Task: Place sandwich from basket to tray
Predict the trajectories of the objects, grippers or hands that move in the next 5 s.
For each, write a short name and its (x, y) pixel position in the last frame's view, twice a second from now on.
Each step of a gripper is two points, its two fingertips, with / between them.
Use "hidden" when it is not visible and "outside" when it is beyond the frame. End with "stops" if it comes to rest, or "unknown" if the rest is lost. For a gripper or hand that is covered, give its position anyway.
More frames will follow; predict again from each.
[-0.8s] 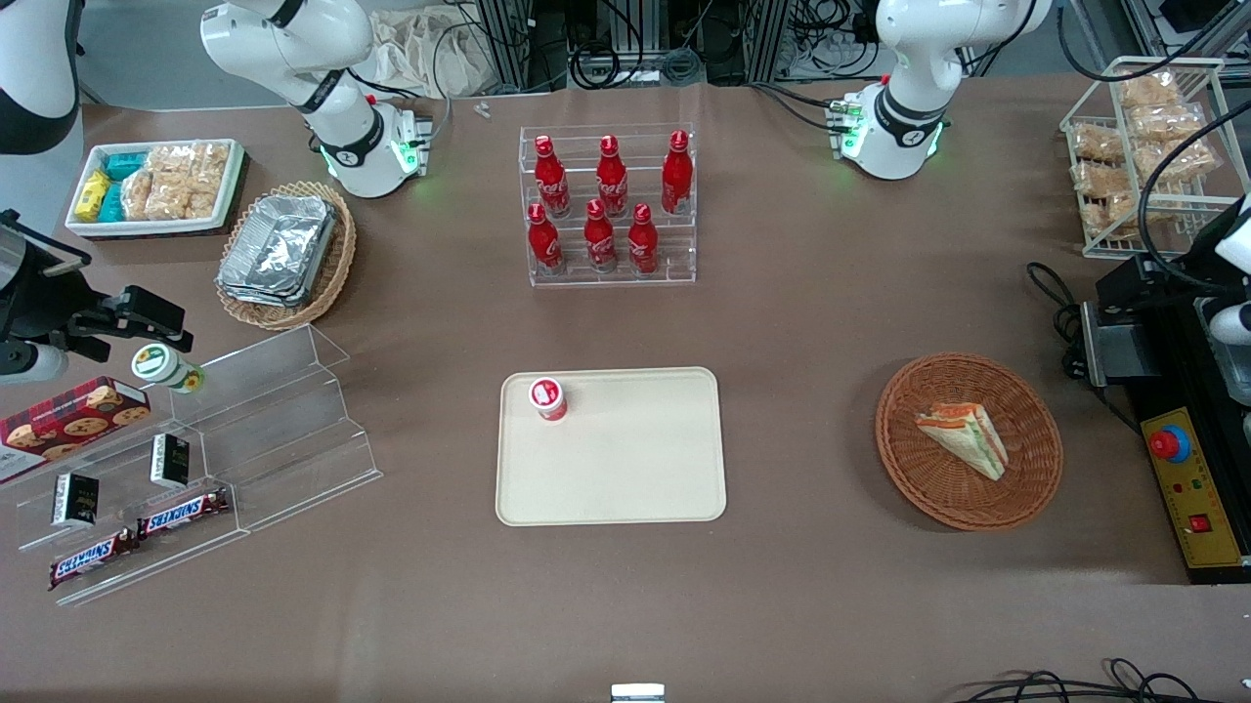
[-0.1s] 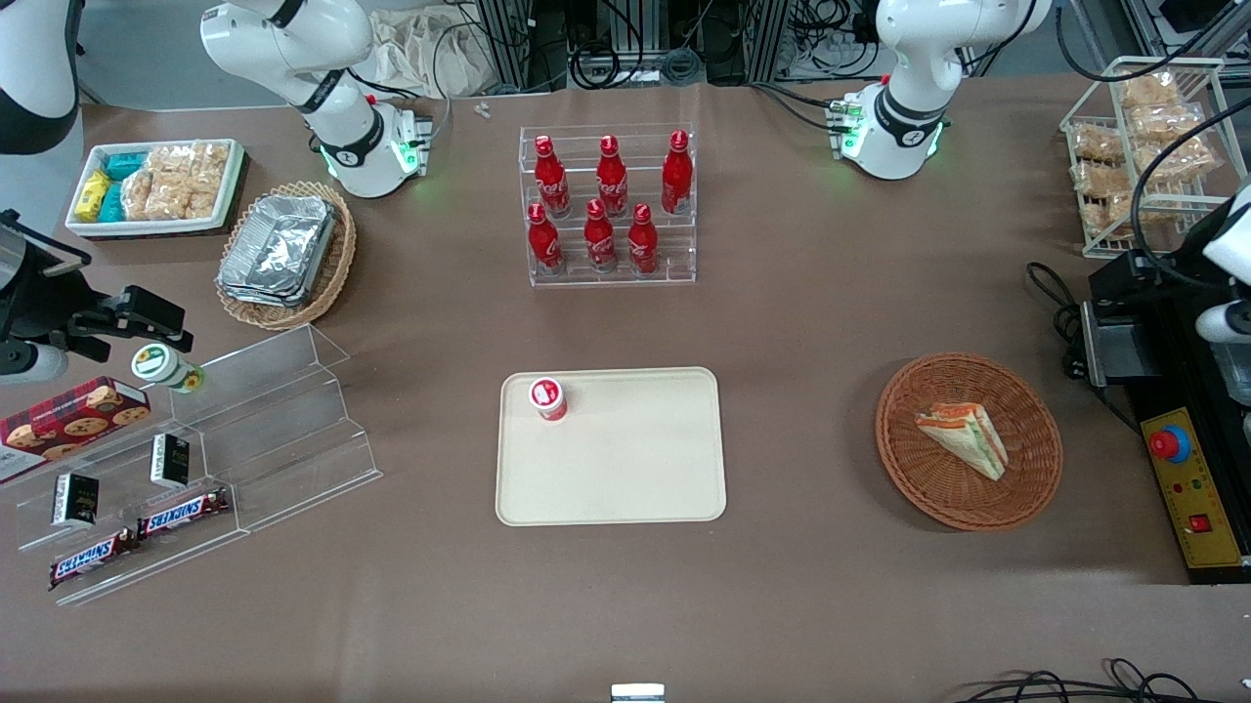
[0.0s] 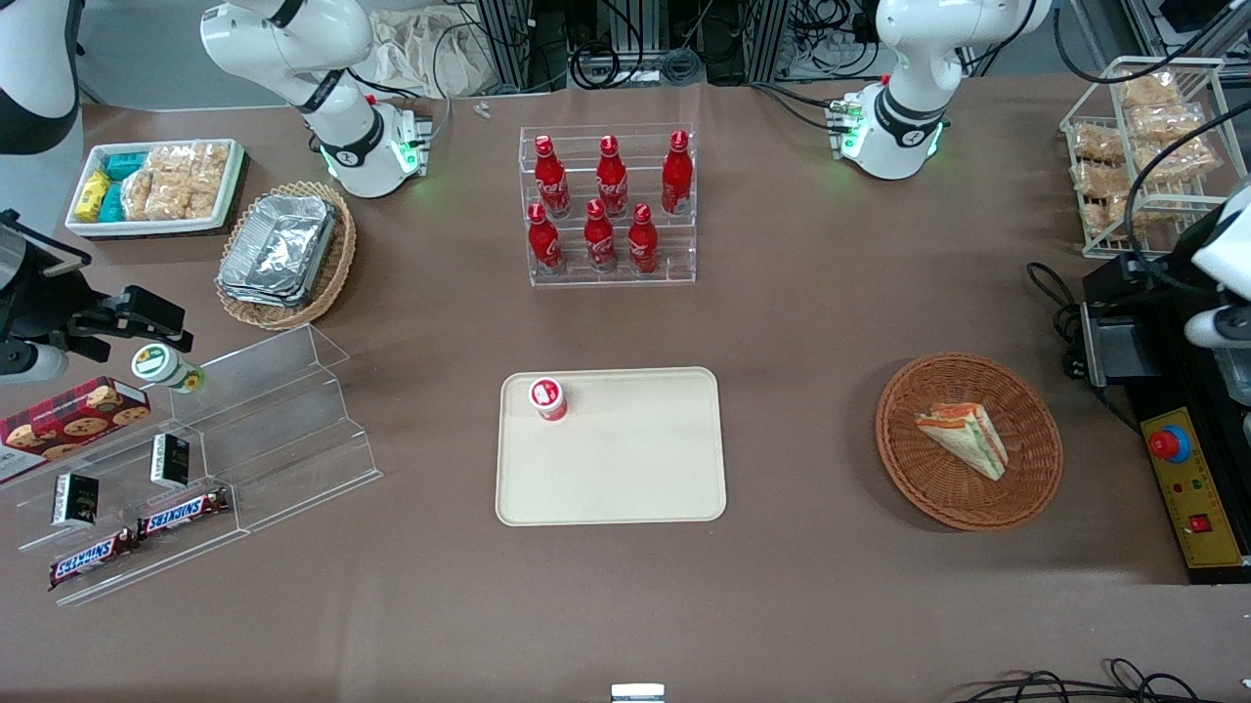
wrapped triangular sandwich: (966, 435) (966, 435) (966, 435) (966, 435) (966, 435) (968, 435) (998, 405) (984, 365) (887, 348) (795, 355) (723, 416)
gripper: (1088, 313)/(1176, 313) (1039, 358)/(1111, 356) (1003, 406)/(1060, 388) (986, 444)/(1026, 411) (971, 456)/(1003, 419) (965, 449)/(987, 423) (989, 431)/(1000, 418) (1040, 357)/(1050, 348) (921, 329)/(933, 323) (784, 349)/(796, 347) (706, 411)/(716, 411)

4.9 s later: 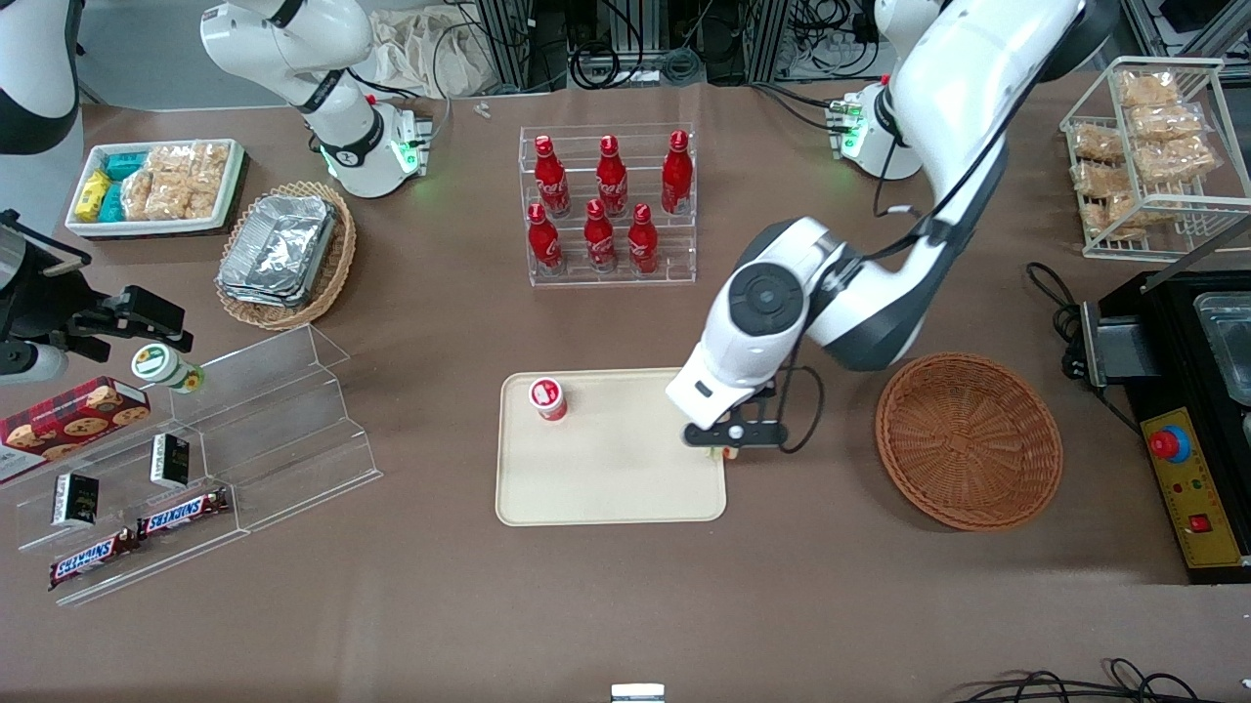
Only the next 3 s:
wrapped triangular sandwich: (723, 416) hidden hidden (698, 434) stops
gripper: (710, 407)/(721, 407) (695, 430)/(705, 431) (681, 434)/(717, 435) (701, 406)/(760, 405) (848, 368)/(923, 368) (974, 343)/(1058, 337) (1037, 340)/(1123, 332)

